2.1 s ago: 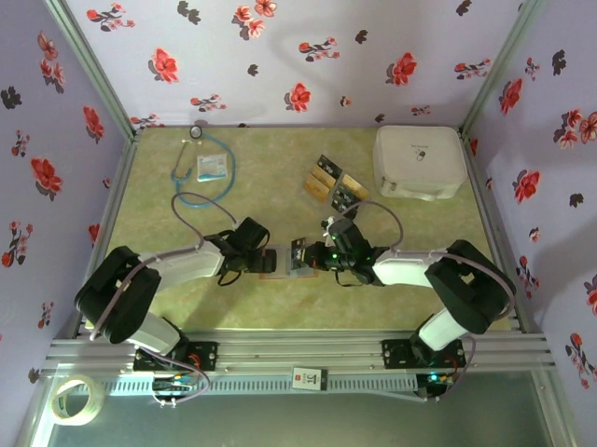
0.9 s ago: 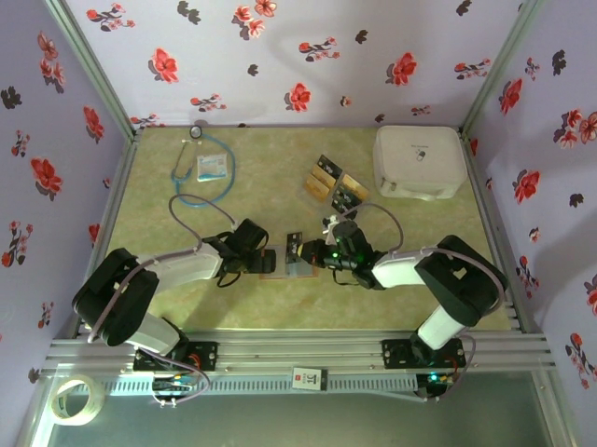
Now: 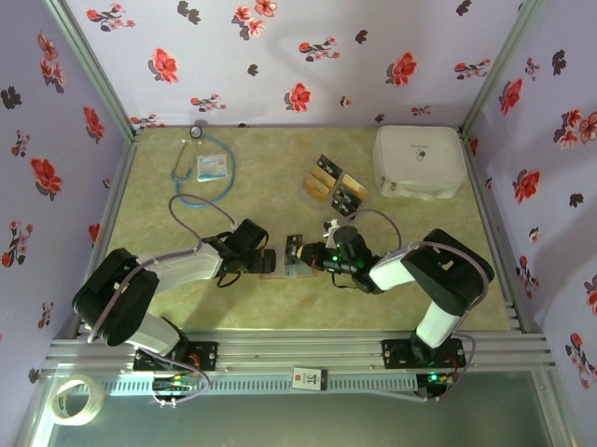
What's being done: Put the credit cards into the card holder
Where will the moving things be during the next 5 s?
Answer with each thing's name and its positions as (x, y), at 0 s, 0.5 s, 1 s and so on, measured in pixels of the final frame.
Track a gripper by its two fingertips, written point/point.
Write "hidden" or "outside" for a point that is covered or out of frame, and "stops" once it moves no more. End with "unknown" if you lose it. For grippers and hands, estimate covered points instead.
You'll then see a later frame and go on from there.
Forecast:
black credit card: (294, 250) (293, 251) (293, 254) (291, 257) (292, 259) (292, 260) stops
robot's left gripper: (236, 260)/(268, 260) (236, 260)/(268, 260) (236, 260)/(268, 260) (236, 260)/(268, 260) (236, 260)/(267, 260) (236, 260)/(267, 260) (236, 260)/(267, 260) (236, 260)/(267, 260) (236, 260)/(267, 260) (224, 258)/(256, 254) (215, 266)/(248, 262)
robot's right gripper: (299, 253)/(299, 253) (300, 255)/(300, 255) (299, 258)/(299, 258) (298, 261)/(298, 261) (298, 263)/(298, 263) (299, 264)/(299, 264) (298, 266)/(298, 266) (294, 265)/(294, 265) (286, 258)/(297, 262) (296, 251)/(310, 251) (305, 255)/(306, 255)

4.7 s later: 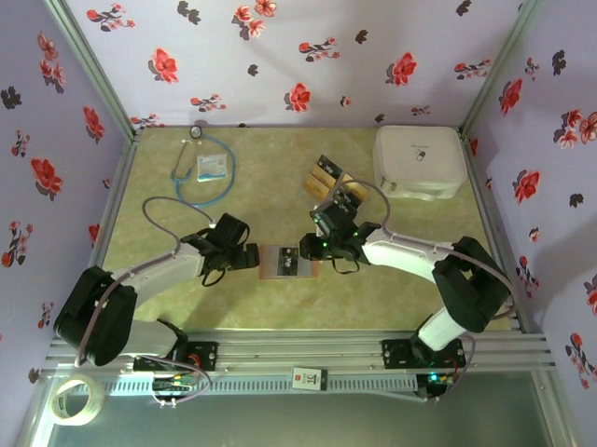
black credit card: (287, 262) (287, 262) (287, 262) (286, 262) (286, 262) (286, 262) (284, 262) (276, 262) stops
robot's right gripper: (303, 250)/(311, 250) (302, 255)/(303, 255) (299, 257)/(300, 257) (291, 257)/(292, 257) (297, 253)/(298, 253) (300, 258)/(301, 257) (297, 259)/(298, 259) (288, 260)/(289, 260) (286, 260)/(287, 260) (302, 263)/(303, 263) (290, 253)/(291, 253)

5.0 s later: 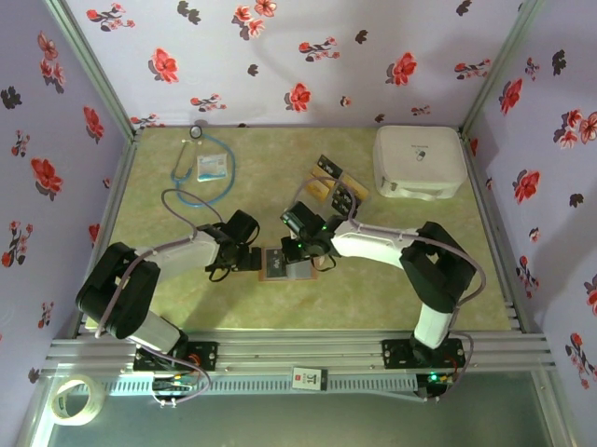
robot's left gripper: (220, 263)/(253, 262) (221, 263)/(253, 262) (221, 263)/(253, 262) (222, 263)/(254, 262) (217, 261)/(250, 259) (218, 259)/(250, 258) (219, 259)/(251, 258) (219, 259)/(251, 257) (220, 267)/(253, 265) (222, 274)/(254, 274) (221, 275)/(253, 275)
robot's right gripper: (289, 254)/(290, 253) (286, 261)/(287, 261) (281, 264)/(282, 264) (279, 263)/(280, 263) (286, 249)/(287, 249) (285, 250)/(286, 250) (282, 252)/(283, 252) (278, 250)/(280, 249) (292, 249)/(306, 248) (293, 252)/(307, 251) (294, 255)/(309, 254)

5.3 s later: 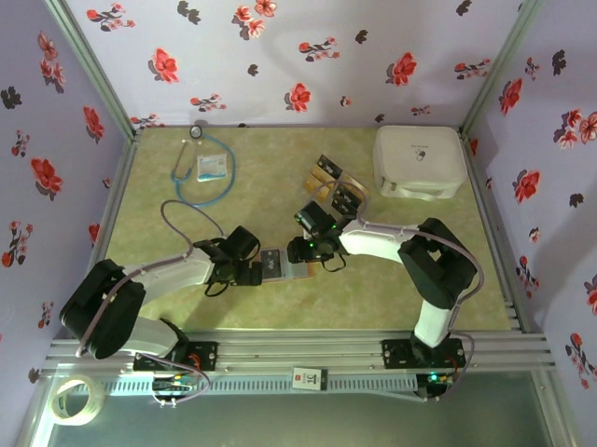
robot's left gripper: (221, 275)/(253, 275) (221, 275)/(254, 275) (221, 275)/(254, 275) (221, 275)/(254, 275) (221, 275)/(254, 275) (216, 270)/(249, 268) (201, 265)/(234, 258) (202, 266)/(235, 260) (208, 266)/(241, 261) (220, 266)/(253, 264) (226, 264)/(258, 263)
robot's right gripper: (294, 256)/(308, 255) (284, 255)/(297, 256) (293, 254)/(308, 253) (294, 253)/(308, 253) (285, 256)/(299, 255) (272, 258)/(285, 258) (254, 262)/(268, 262) (263, 245)/(277, 246) (312, 250)/(328, 249) (327, 253)/(327, 253) (329, 230)/(347, 230)

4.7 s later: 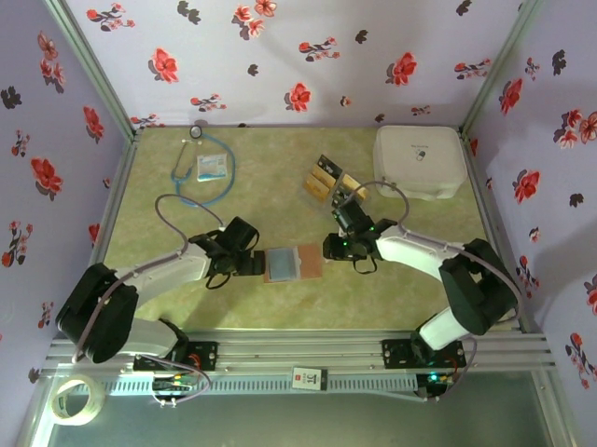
black credit card: (344, 207) (344, 207) (344, 207) (344, 207) (344, 207) (344, 207) (344, 207) (344, 207) (342, 207) (339, 205) (330, 220)
robot's right gripper: (328, 251)/(339, 252) (335, 195)/(354, 193) (335, 201)/(349, 195) (336, 207)/(350, 201) (335, 207)/(348, 200) (336, 206)/(348, 200) (339, 209)/(350, 202) (341, 208)/(347, 204) (340, 210)/(344, 207) (341, 204)/(341, 204) (339, 188)/(339, 188)

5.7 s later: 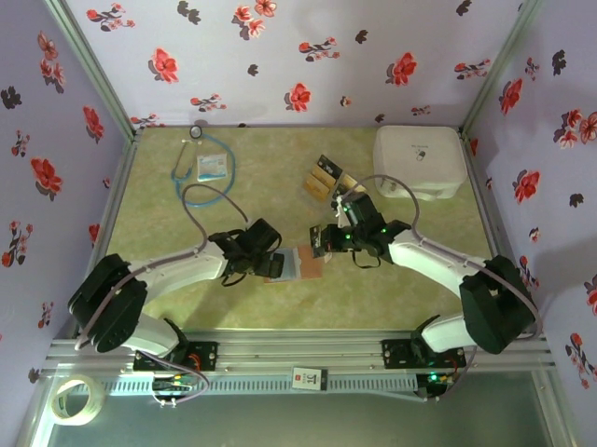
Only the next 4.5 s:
black credit card: (317, 241) (313, 242) (315, 247) (314, 248) (305, 241) (301, 245) (297, 248) (293, 250) (291, 252) (291, 255)
robot's left gripper: (242, 258)/(275, 264) (243, 258)/(275, 265) (235, 259)/(267, 267) (234, 257)/(267, 265) (237, 253)/(269, 261) (231, 260)/(264, 268) stops
robot's right gripper: (322, 240)/(322, 240) (319, 242)/(319, 242) (322, 250)/(322, 250) (321, 248)/(321, 248) (310, 242)/(310, 242) (304, 247)/(304, 247) (302, 250)/(302, 250) (300, 250)/(300, 250) (298, 251)/(298, 251) (299, 255)/(299, 255)

